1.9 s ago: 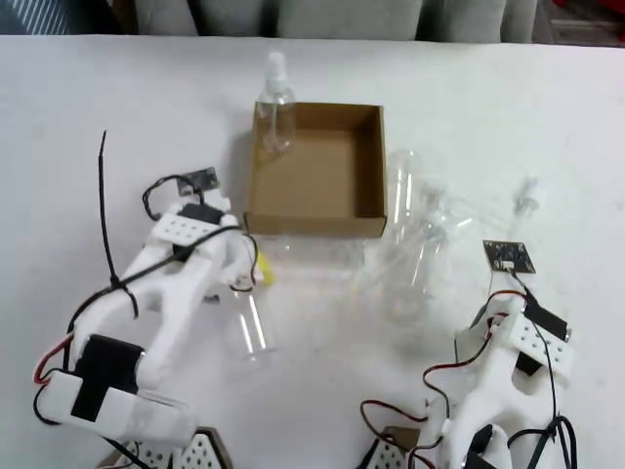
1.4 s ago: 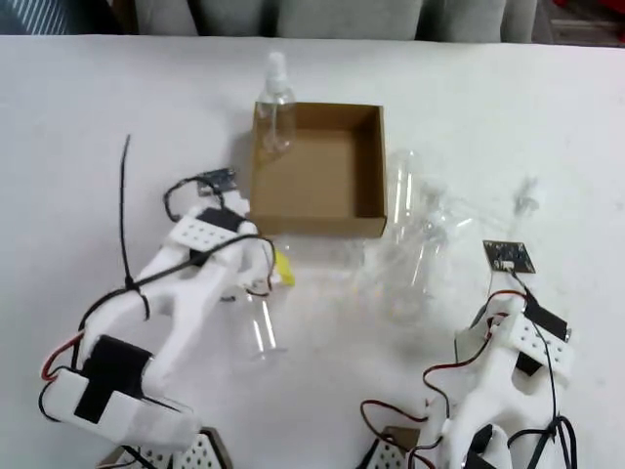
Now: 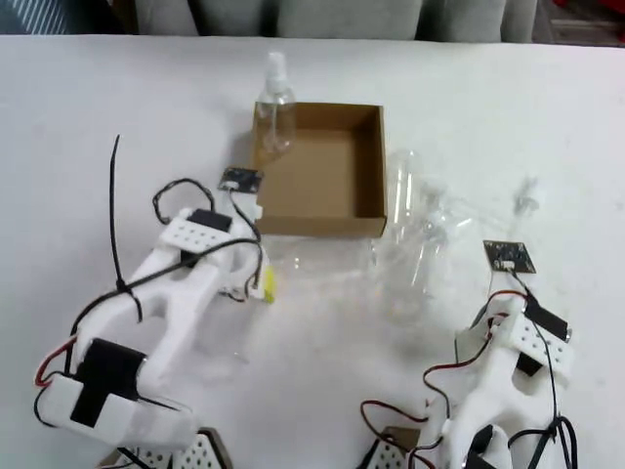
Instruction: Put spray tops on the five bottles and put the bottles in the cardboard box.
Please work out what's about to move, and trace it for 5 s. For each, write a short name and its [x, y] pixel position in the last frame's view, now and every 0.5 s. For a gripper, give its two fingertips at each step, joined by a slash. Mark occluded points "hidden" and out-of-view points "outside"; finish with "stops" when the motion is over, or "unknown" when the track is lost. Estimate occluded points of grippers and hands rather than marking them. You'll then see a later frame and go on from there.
clear plastic bottle: [232, 313] [226, 310] [229, 308] [232, 306] [232, 306] [246, 312] [247, 334] [246, 351] [243, 366] [226, 391] [222, 394]
left gripper: [227, 294]/[270, 302] [219, 291]/[265, 296] [218, 285]/[271, 291] [218, 280]/[277, 286] [220, 271]/[281, 277] [222, 270]/[261, 275] [221, 275]/[264, 280] [220, 299]/[265, 308] [219, 332]/[262, 347] [222, 353]/[259, 370] [225, 353]/[262, 369]

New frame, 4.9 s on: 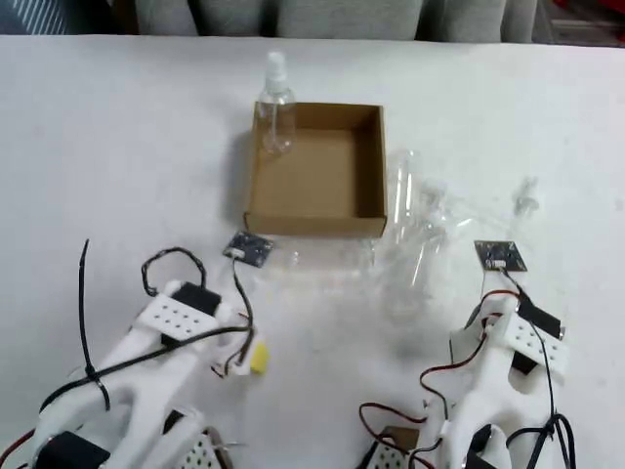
clear plastic bottle: [223, 396] [218, 386] [224, 362] [274, 357] [272, 357] [270, 358] [269, 358] [268, 358] [269, 358] [272, 357] [266, 350]
left gripper: [225, 357]/[262, 373] [228, 339]/[261, 353] [234, 306]/[264, 317] [235, 298]/[324, 315] [235, 310]/[329, 327] [235, 314]/[322, 331] [234, 308]/[296, 321] [233, 302]/[271, 311] [234, 304]/[264, 312] [240, 318]/[283, 327] [242, 322]/[290, 329]

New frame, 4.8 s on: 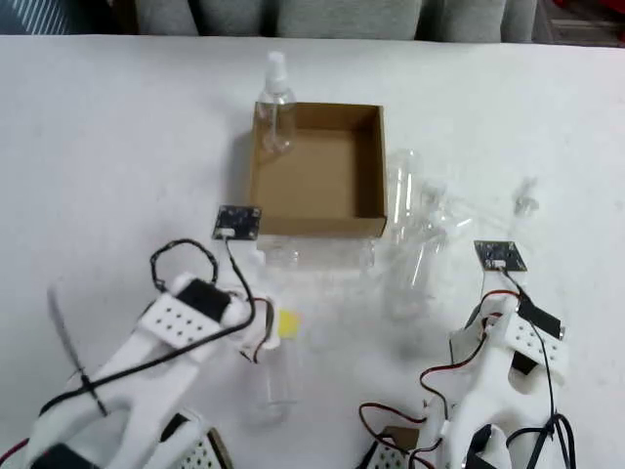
clear plastic bottle: [273, 356] [255, 342] [237, 329] [229, 325] [227, 327] [227, 329] [228, 329] [229, 329] [218, 312] [203, 291] [191, 275]
left gripper: [246, 326]/[295, 333] [235, 316]/[283, 322] [224, 305]/[271, 311] [217, 301]/[264, 306] [216, 302]/[263, 306] [216, 302]/[263, 307] [217, 304]/[264, 310] [217, 309]/[265, 315] [204, 296]/[251, 298] [187, 278]/[234, 275] [174, 264]/[220, 257]
right gripper: [458, 336]/[470, 339] [458, 336]/[470, 339] [458, 336]/[470, 339] [458, 336]/[470, 339] [458, 336]/[470, 339] [458, 336]/[470, 339] [458, 336]/[470, 339] [458, 336]/[470, 339] [461, 331]/[473, 334] [465, 325]/[478, 328] [464, 314]/[477, 317]

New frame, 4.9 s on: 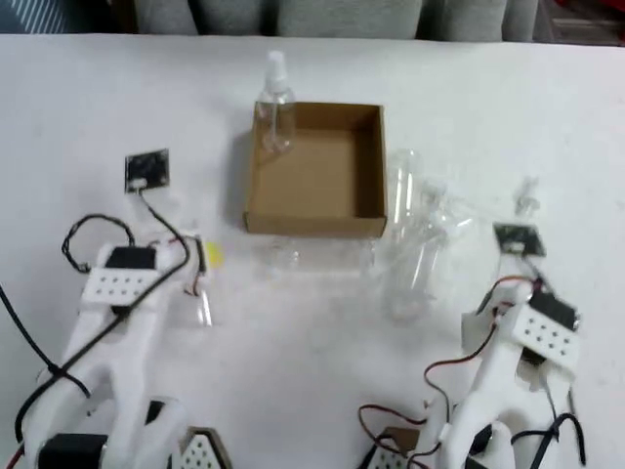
clear plastic bottle: [415, 266] [433, 268] [451, 271] [461, 271] [471, 272] stops
right gripper: [469, 320]/[481, 323] [445, 287]/[459, 290] [422, 254]/[436, 256] [428, 232]/[449, 235] [433, 211]/[461, 214] [434, 206]/[466, 212] [433, 205]/[470, 215] [429, 208]/[468, 219] [420, 214]/[459, 224] [423, 207]/[448, 215] [433, 204]/[454, 211]

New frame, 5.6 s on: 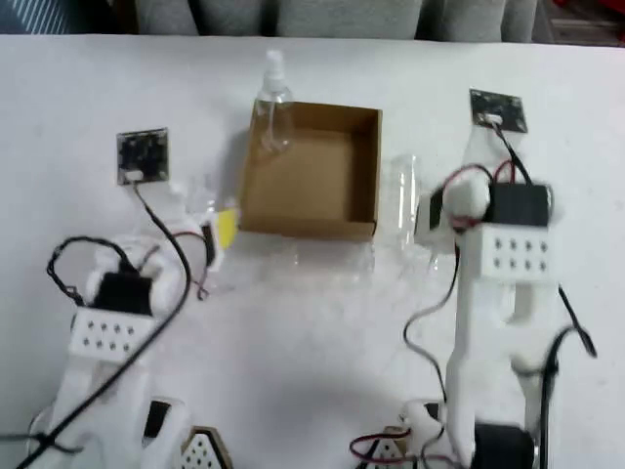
clear plastic bottle: [205, 239] [280, 266] [272, 275] [244, 258] stops
white spray top: hidden [488, 158] [379, 107] [270, 112] [254, 102] [254, 102] [259, 119] [250, 145] [258, 185] [253, 199] [250, 200]
left gripper: [182, 213]/[234, 209] [270, 238]/[319, 266] [261, 247]/[311, 276] [223, 227]/[275, 244] stops
right gripper: [436, 206]/[462, 211] [466, 140]/[510, 149] [352, 92]/[426, 88] [241, 100]/[296, 81] [226, 89]/[274, 69] [226, 89]/[274, 69] [232, 108]/[278, 89] [228, 138]/[266, 118] [238, 178]/[275, 160] [250, 189]/[301, 160] [358, 213]/[397, 200]

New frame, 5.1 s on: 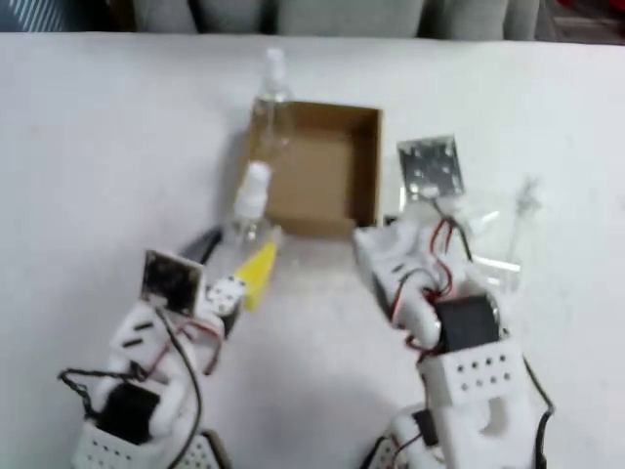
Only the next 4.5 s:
clear plastic bottle: [241, 256] [225, 206] [208, 156] [229, 128] [251, 100] [259, 123] [267, 146] [267, 146] [267, 151] [267, 151]
white spray top: [250, 199] [221, 162] [191, 125] [219, 83] [247, 41] [255, 70] [263, 100] [264, 103] [264, 109] [264, 109]
left gripper: [223, 227]/[275, 241] [202, 185]/[259, 198] [181, 143]/[242, 155] [205, 107]/[262, 118] [229, 72]/[281, 80] [238, 95]/[286, 103] [247, 118]/[291, 125] [247, 119]/[290, 126] [247, 127]/[289, 133] [247, 127]/[289, 133]
right gripper: [385, 219]/[420, 211] [387, 256]/[414, 251] [389, 293]/[407, 291] [389, 298]/[406, 296] [389, 303]/[404, 301] stops

